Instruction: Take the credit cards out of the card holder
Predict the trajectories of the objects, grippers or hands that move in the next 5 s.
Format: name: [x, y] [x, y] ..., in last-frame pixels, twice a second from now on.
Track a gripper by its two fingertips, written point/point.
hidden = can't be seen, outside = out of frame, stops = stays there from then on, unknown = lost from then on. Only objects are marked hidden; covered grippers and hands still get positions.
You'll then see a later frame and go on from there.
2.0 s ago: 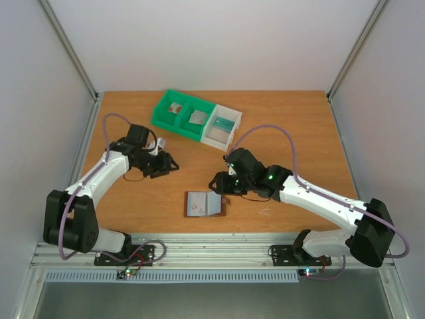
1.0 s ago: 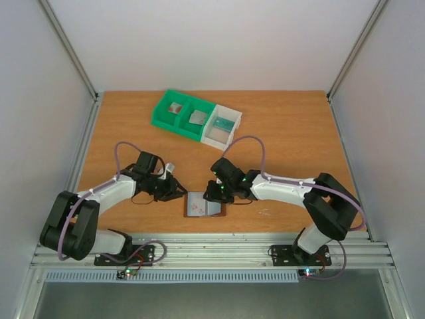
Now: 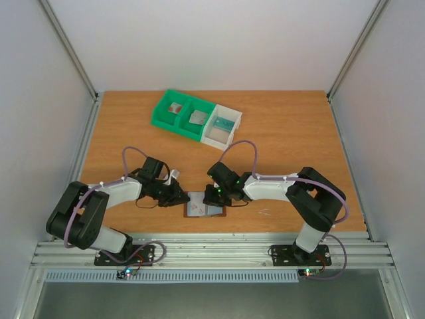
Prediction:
white patterned credit card: [197, 204] [197, 204] [199, 205] [199, 205] [198, 205] [198, 205] [198, 205] [199, 204] [199, 204] [202, 204] [207, 204]
robot's right gripper: [203, 201]/[205, 200] [205, 201]/[206, 201] [205, 202]/[208, 201] [205, 203]/[208, 202] [204, 203]/[207, 202] [204, 203]/[205, 202] [205, 203]/[205, 203] [202, 203]/[205, 202] [204, 202]/[204, 202] [207, 200]/[207, 200] [213, 200]/[213, 200]

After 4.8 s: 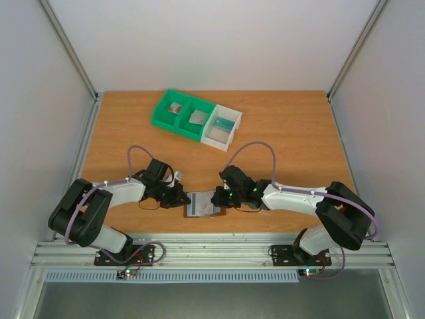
white patterned credit card: [205, 204] [211, 203] [206, 201] [201, 207] [200, 208] [199, 207] [197, 196] [184, 176] [172, 171] [172, 174] [173, 176]
robot's left gripper: [190, 202]/[190, 202] [185, 202]/[191, 200] [191, 190]/[196, 189] [193, 193]/[196, 192] [191, 197]/[193, 197] [191, 198]/[191, 198] [189, 189]/[189, 189] [176, 167]/[176, 167] [164, 164]/[164, 164] [165, 172]/[165, 172] [165, 172]/[165, 172]
robot's right gripper: [211, 199]/[211, 199] [216, 200]/[216, 200] [211, 198]/[211, 198] [206, 204]/[206, 204] [206, 205]/[206, 205] [206, 204]/[206, 204] [211, 200]/[215, 190] [220, 175]/[237, 167] [227, 148]/[245, 146] [222, 134]/[236, 134] [227, 138]/[233, 138]

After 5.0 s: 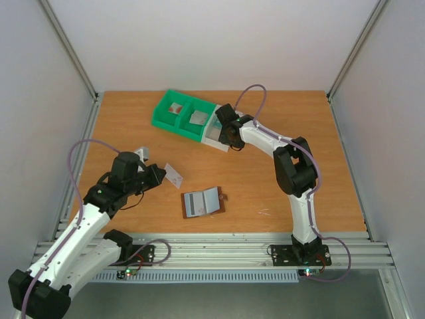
white patterned credit card: [173, 176] [171, 174] [168, 163] [172, 159] [175, 156] [180, 153] [184, 150] [187, 149] [188, 148] [190, 146] [190, 144]
green and white three-bin tray: [197, 120] [201, 126] [202, 133] [196, 138] [193, 142] stops
robot's left gripper: [165, 172]/[165, 172] [163, 170]/[163, 170] [160, 160]/[160, 160] [163, 155]/[163, 155] [168, 153]/[168, 153] [176, 139]/[176, 139] [180, 142]/[180, 142] [183, 141]/[183, 141] [184, 141]/[184, 141] [184, 138]/[184, 138] [184, 134]/[184, 134]
robot's right gripper: [227, 138]/[233, 138] [230, 148]/[234, 147] [226, 159]/[230, 159] [223, 163]/[226, 163] [219, 167]/[227, 165] [224, 166]/[237, 162] [233, 166]/[247, 162] [235, 167]/[249, 164] stops

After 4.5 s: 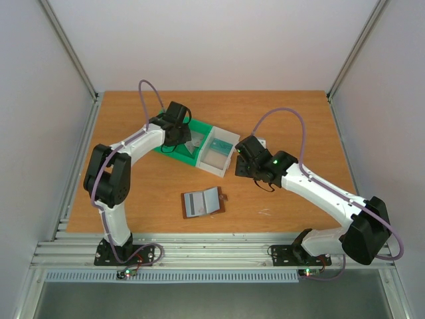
white patterned credit card: [190, 146] [190, 144] [189, 142] [189, 139] [193, 137] stops
robot's left gripper: [184, 138]/[184, 138] [185, 134]/[185, 134] [185, 134]/[185, 134] [184, 132]/[184, 132] [187, 125]/[187, 125] [191, 125]/[192, 125] [191, 129]/[193, 129] [188, 131]/[195, 129] [187, 130]/[199, 127] [182, 147]/[193, 145] [180, 185]/[189, 183]
robot's right gripper: [237, 166]/[251, 162] [237, 166]/[251, 162] [238, 165]/[252, 161] [238, 164]/[252, 161] [238, 164]/[252, 160] [237, 163]/[251, 159] [237, 163]/[252, 159] [237, 163]/[252, 159] [237, 164]/[252, 160] [232, 174]/[242, 171] [212, 191]/[219, 188]

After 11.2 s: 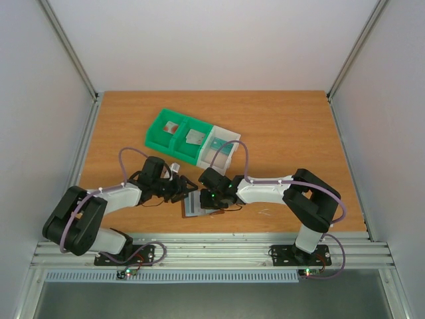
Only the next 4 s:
robot's left gripper: [191, 194]/[198, 188] [192, 195]/[197, 190] [192, 194]/[196, 191] [194, 195]/[198, 191] [204, 194]/[208, 190] [205, 194]/[210, 190] [206, 194]/[211, 190] [200, 196]/[205, 193] [199, 198]/[205, 195]
robot's right gripper: [202, 203]/[202, 203] [201, 203]/[202, 202] [204, 202]/[207, 201] [212, 198]/[216, 197] [218, 194]/[222, 193] [218, 194]/[222, 192] [217, 193]/[222, 191] [214, 195]/[216, 194] [217, 201]/[218, 200]

